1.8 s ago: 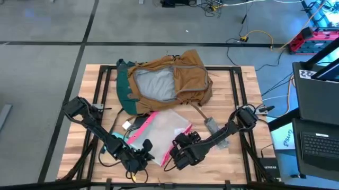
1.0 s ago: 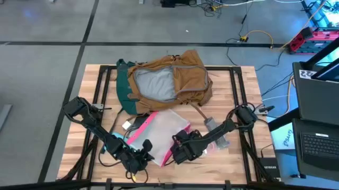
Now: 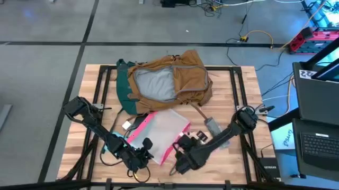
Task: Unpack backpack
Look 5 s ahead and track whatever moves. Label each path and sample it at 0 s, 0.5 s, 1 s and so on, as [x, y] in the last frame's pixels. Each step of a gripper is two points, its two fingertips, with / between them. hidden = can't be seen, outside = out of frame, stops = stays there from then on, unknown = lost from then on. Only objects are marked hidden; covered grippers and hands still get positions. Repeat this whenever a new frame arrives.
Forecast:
translucent pouch with pink edges: [158, 135] [158, 135] [158, 135] [158, 135] [159, 135] [160, 135] [159, 136] [157, 141] [156, 141] [156, 142] [160, 140]
left gripper: [153, 158]/[154, 156] [153, 158]/[154, 156] [153, 158]/[154, 156] [153, 158]/[154, 156] [154, 159]/[155, 157] [155, 160]/[157, 158] [153, 163]/[155, 161] [149, 168]/[151, 166] [148, 167]/[149, 165] [147, 168]/[148, 167] [149, 163]/[153, 159]
right gripper: [179, 142]/[189, 133] [187, 148]/[198, 138] [196, 154]/[206, 144] [186, 151]/[195, 141] [177, 145]/[186, 137] [167, 145]/[172, 138] [157, 161]/[158, 154] [153, 154]/[154, 145] [186, 136]/[186, 128] [180, 142]/[180, 135] [179, 142]/[179, 135]

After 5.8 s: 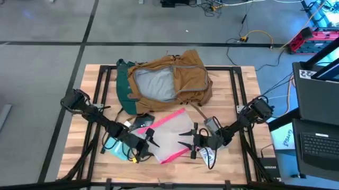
left gripper: [154, 156]/[160, 147] [149, 163]/[155, 156] [137, 165]/[144, 158] [135, 158]/[141, 149] [135, 157]/[140, 149] [135, 157]/[140, 149] [135, 157]/[140, 148] [134, 157]/[140, 149] [128, 159]/[135, 151] [123, 161]/[131, 154] [116, 160]/[124, 152]

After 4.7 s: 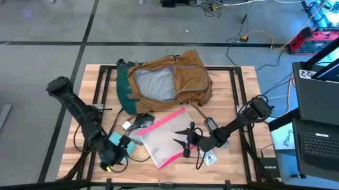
light blue case: [121, 146] [122, 147] [127, 149] [126, 149] [124, 149] [124, 149] [125, 149] [127, 151] [128, 151] [129, 152] [131, 153]
left gripper: [121, 162]/[129, 155] [114, 159]/[122, 151] [116, 158]/[122, 149] [114, 158]/[119, 148] [110, 158]/[115, 147] [106, 157]/[112, 146] [105, 157]/[111, 145] [107, 157]/[115, 145] [113, 159]/[120, 146] [119, 164]/[125, 153] [123, 168]/[127, 160]
right gripper: [173, 139]/[174, 132] [173, 139]/[175, 132] [173, 139]/[175, 132] [171, 141]/[172, 134] [162, 143]/[164, 136] [150, 145]/[151, 137] [142, 147]/[143, 139] [140, 151]/[141, 143] stops

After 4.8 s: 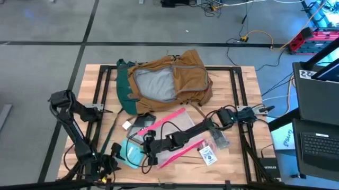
light blue case: [130, 153] [132, 154] [132, 150] [133, 147] [133, 145] [133, 145] [130, 152] [124, 153] [126, 150] [127, 148] [129, 153]
flat glossy black case: [141, 128] [142, 127] [142, 126] [145, 124] [148, 122] stops
left gripper: [121, 169]/[126, 160] [127, 166]/[130, 158] [128, 161]/[132, 153] [128, 158]/[133, 150] [128, 155]/[134, 147] [127, 155]/[134, 146] [124, 161]/[131, 153] [118, 162]/[125, 154] [118, 159]/[125, 150] [119, 157]/[125, 147] [122, 161]/[128, 153]
right gripper: [140, 152]/[140, 145] [140, 151]/[140, 144] [140, 150]/[140, 142] [140, 150]/[140, 143] [140, 150]/[140, 143] [141, 150]/[141, 143] [146, 149]/[146, 141] [146, 149]/[146, 142] [149, 152]/[149, 145] [151, 157]/[152, 150] [157, 166]/[156, 158]

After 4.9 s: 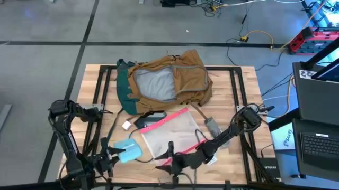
light blue case: [128, 150] [136, 165] [138, 160] [141, 155] [145, 149] [152, 138] [156, 132] stops
left gripper: [120, 159]/[126, 150] [129, 172]/[135, 164] [131, 164]/[138, 158] [132, 156]/[140, 152] [136, 148]/[145, 144] [143, 138]/[150, 132] [147, 134]/[154, 127] [147, 134]/[154, 127] [148, 135]/[153, 128] [149, 136]/[153, 130] [148, 138]/[151, 130]
right gripper: [155, 167]/[154, 159] [164, 163]/[164, 154] [167, 155]/[166, 146] [169, 147]/[169, 139] [167, 141]/[167, 134] [163, 138]/[163, 130] [161, 137]/[162, 128] [159, 135]/[158, 126] [159, 136]/[158, 127] [159, 136]/[157, 128] [162, 136]/[160, 130]

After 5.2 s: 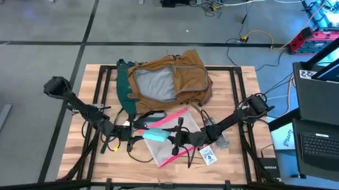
translucent pouch with pink edges: [172, 136] [172, 136] [172, 136] [172, 136] [172, 136] [172, 136] [174, 132] [177, 129] [179, 127] stops
light blue case: [156, 135] [157, 130] [158, 127] [158, 129] stops
left gripper: [147, 138]/[150, 129] [147, 148]/[150, 141] [148, 157]/[152, 151] [154, 162]/[157, 157] [158, 167]/[161, 161] [159, 171]/[163, 165] [164, 165]/[168, 159] [165, 156]/[166, 150] [165, 151]/[166, 149] [165, 149]/[166, 147] [165, 148]/[166, 146]
right gripper: [163, 136]/[161, 130] [164, 133]/[163, 126] [165, 131]/[164, 123] [165, 132]/[164, 125] stops

